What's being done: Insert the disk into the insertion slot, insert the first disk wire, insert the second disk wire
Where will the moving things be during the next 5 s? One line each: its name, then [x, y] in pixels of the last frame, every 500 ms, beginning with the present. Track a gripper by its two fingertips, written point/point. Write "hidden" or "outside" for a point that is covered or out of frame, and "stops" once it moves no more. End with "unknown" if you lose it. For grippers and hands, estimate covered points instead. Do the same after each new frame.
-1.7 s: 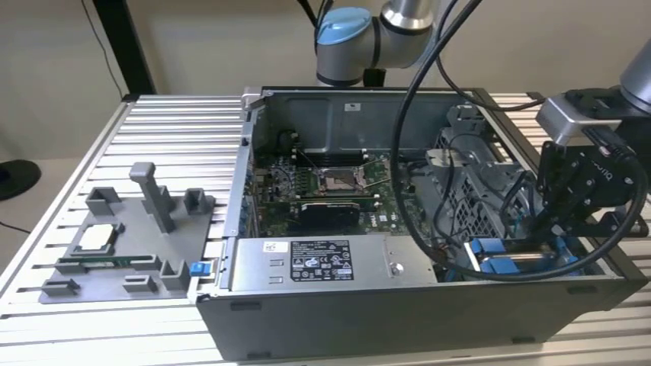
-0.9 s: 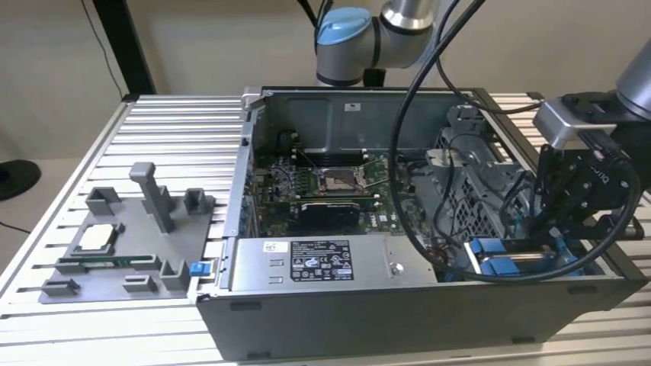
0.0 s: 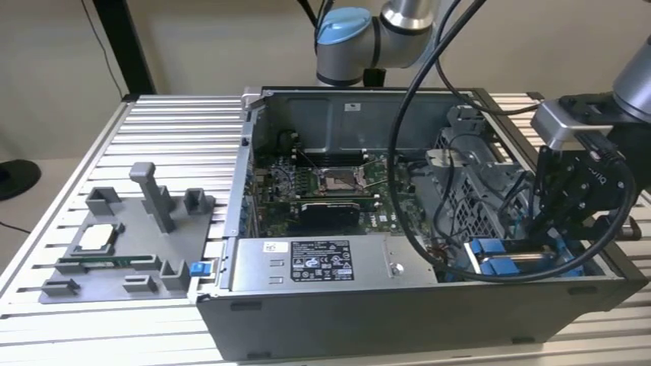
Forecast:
gripper: [536, 237]/[536, 237] [535, 237]/[535, 237] [539, 233]/[539, 233] [548, 223]/[548, 223] [556, 213]/[556, 213] [559, 208]/[559, 208] [566, 207]/[566, 207] [574, 207]/[574, 207] [568, 201]/[568, 201] [562, 196]/[562, 196] [561, 197]/[561, 197]

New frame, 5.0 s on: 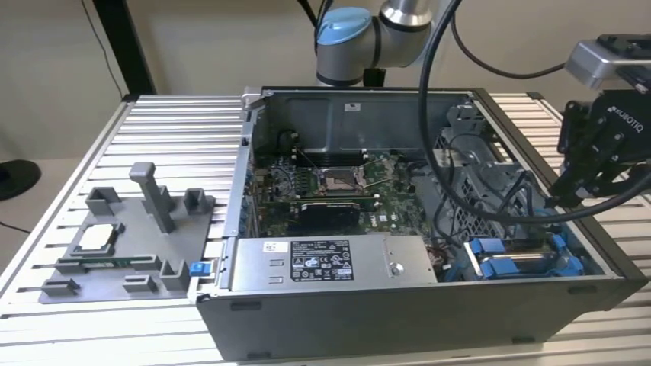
gripper: [561, 197]/[561, 197] [560, 198]/[560, 198] [547, 165]/[590, 220] [546, 166]/[588, 221] [544, 167]/[585, 222] [544, 167]/[585, 222] [556, 200]/[556, 200] stops

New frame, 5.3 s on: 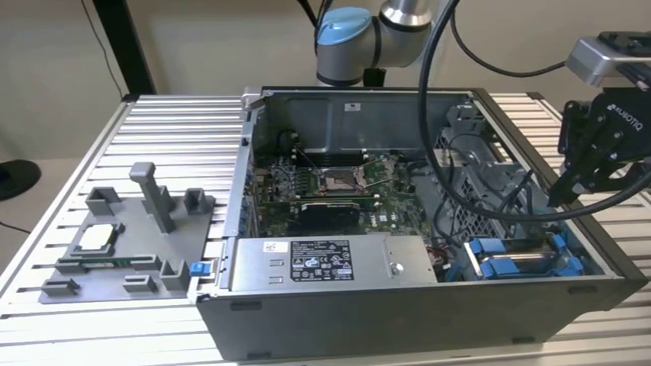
black disk wire: [524, 190] [524, 191] [523, 193] [522, 196] [521, 198] [519, 200] [518, 202] [516, 204] [515, 205] stops
gripper: [558, 196]/[558, 196] [559, 197]/[559, 197] [558, 201]/[558, 201] [557, 205]/[557, 205] [555, 208]/[555, 208] [553, 212]/[553, 212] [550, 215]/[550, 215] [545, 217]/[545, 217] [538, 220]/[538, 220] [536, 222]/[536, 222] [532, 226]/[532, 226]

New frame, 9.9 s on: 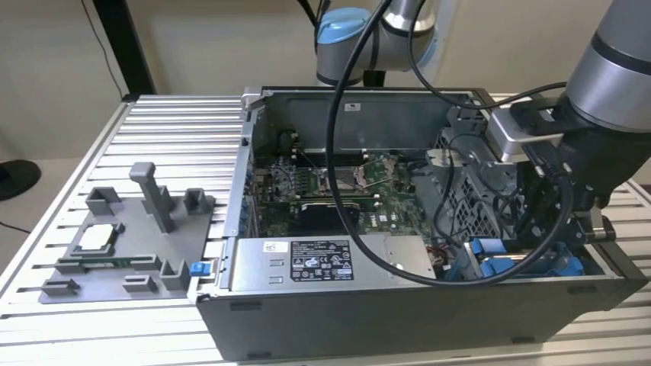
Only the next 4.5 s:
gripper: [526, 233]/[526, 233] [526, 232]/[526, 232] [526, 232]/[526, 232] [526, 232]/[526, 232] [525, 233]/[525, 233] [524, 234]/[524, 234] [524, 235]/[524, 235] [511, 200]/[548, 261] [519, 188]/[559, 250] [528, 175]/[571, 237]

